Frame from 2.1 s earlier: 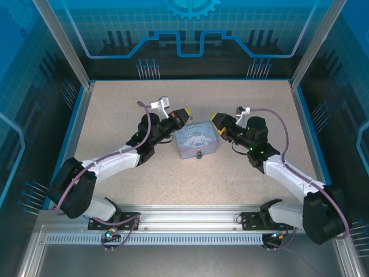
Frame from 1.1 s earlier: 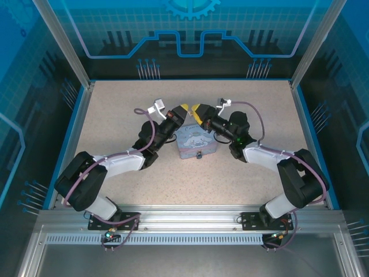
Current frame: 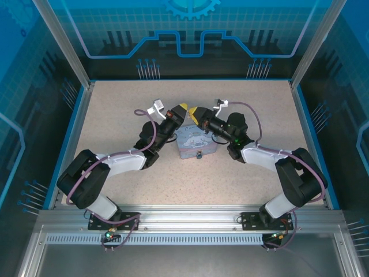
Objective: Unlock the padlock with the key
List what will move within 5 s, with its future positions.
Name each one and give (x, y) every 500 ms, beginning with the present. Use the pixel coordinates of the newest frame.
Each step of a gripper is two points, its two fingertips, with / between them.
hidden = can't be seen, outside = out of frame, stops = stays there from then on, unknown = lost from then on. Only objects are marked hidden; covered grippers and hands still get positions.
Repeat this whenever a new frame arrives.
small metal key: (189, 113) (189, 113) (189, 113) (199, 116) (210, 121) (221, 127) (223, 132) (216, 135) (207, 132) (204, 127) (201, 124)
robot's left gripper: (186, 105)/(186, 105) (185, 105)/(186, 105) (185, 105)/(185, 105) (181, 111)/(184, 106) (175, 128)/(184, 124) (182, 157)/(197, 156) (188, 163)/(204, 163) (187, 161)/(203, 160) (182, 153)/(197, 151) (182, 152)/(197, 154) (186, 152)/(201, 158)
robot's right gripper: (190, 110)/(190, 112) (189, 111)/(190, 112) (189, 112)/(189, 112) (194, 118)/(194, 118) (217, 119)/(217, 119) (224, 126)/(224, 126) (224, 133)/(224, 133) (218, 136)/(218, 136) (208, 133)/(209, 133) (205, 128)/(205, 128) (203, 123)/(203, 123)

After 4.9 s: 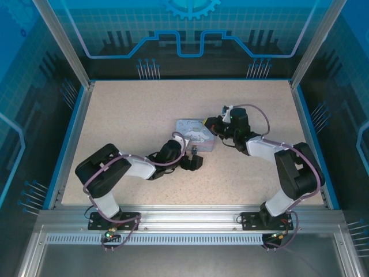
small blue padlock: (194, 151) (195, 147) (197, 145) (197, 143) (199, 144) stops
blue cartoon tin box: (195, 136) (197, 132) (199, 130) stops
robot's left gripper: (186, 153)/(201, 159) (190, 148)/(205, 155) (197, 147)/(211, 153) (200, 145)/(212, 147) (202, 147)/(213, 147) (202, 148)/(212, 148) (202, 147)/(210, 146) (202, 148)/(209, 146) (203, 147)/(208, 145) stops

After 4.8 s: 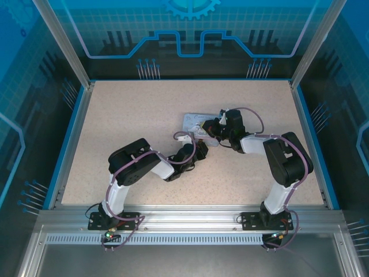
small metal key: (199, 126) (201, 125) (206, 124) (210, 130) (211, 141) (212, 152) (212, 153) (208, 151) (207, 148) (205, 147) (204, 146)
robot's left gripper: (203, 147)/(205, 146) (204, 147)/(205, 147) (205, 150)/(206, 150) (203, 153)/(204, 152) (203, 149)/(204, 148) (202, 148)/(203, 147) (199, 145)/(200, 144) stops
robot's right gripper: (202, 126)/(202, 126) (202, 126)/(202, 126) (209, 117)/(209, 117) (217, 142)/(217, 142) (220, 160)/(220, 160) (217, 156)/(217, 156) (214, 153)/(214, 153) (210, 152)/(210, 152) (209, 148)/(209, 148) (207, 147)/(207, 147) (207, 146)/(207, 146)

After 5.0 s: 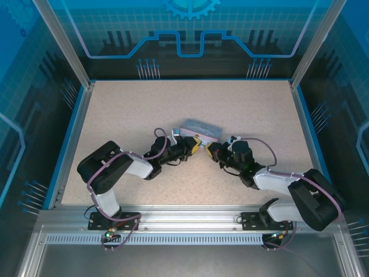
small metal key: (204, 146) (203, 145) (204, 145) (205, 146) (204, 145) (203, 145) (202, 145) (201, 145) (198, 144) stops
blue cartoon tin box: (201, 136) (199, 136) (199, 136) (199, 136) (199, 135) (199, 135) (199, 135) (198, 134) (194, 132) stops
robot's right gripper: (207, 146)/(207, 146) (206, 145)/(206, 145) (209, 143)/(209, 143) (208, 146)/(208, 147) (207, 145)/(207, 145) (206, 146)/(206, 146) (205, 146)/(205, 146) (204, 145)/(204, 145) (200, 144)/(200, 144) stops

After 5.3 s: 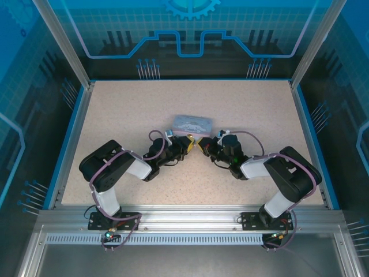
robot's right gripper: (197, 142)/(197, 142) (196, 143)/(196, 143) (195, 144)/(195, 144) (194, 142)/(199, 151) (198, 140)/(205, 149) (201, 134)/(214, 135) (204, 141)/(212, 137) (201, 149)/(206, 145) (199, 153)/(203, 149) stops

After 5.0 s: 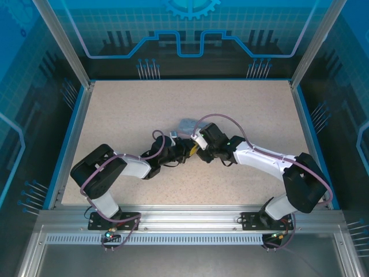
small metal key: (200, 148) (200, 148) (199, 151) (199, 153) (197, 157) (196, 155) (195, 153) (195, 151) (196, 148) stops
small blue padlock: (196, 144) (196, 144) (195, 146) (195, 149) (194, 152) (195, 149) (196, 147) (197, 144) stops
blue cartoon tin box: (197, 136) (197, 135) (197, 136) (197, 137) (198, 138) (197, 133) (197, 129) (196, 125) stops
robot's left gripper: (197, 146)/(197, 145) (196, 146)/(196, 144) (196, 146)/(196, 145) (195, 153)/(196, 152) (194, 157)/(196, 154) (184, 162)/(189, 153) (167, 142)/(178, 134) (160, 148)/(173, 140) (165, 144)/(181, 137) (170, 125)/(187, 119) (171, 126)/(189, 125)
robot's right gripper: (200, 152)/(203, 149) (201, 150)/(202, 150) (197, 155)/(202, 149) (199, 159)/(209, 154) (196, 158)/(209, 157) (194, 157)/(206, 158) (194, 157)/(206, 159) (198, 128)/(210, 131) (205, 147)/(214, 150) (200, 146)/(205, 148) (196, 142)/(200, 143)

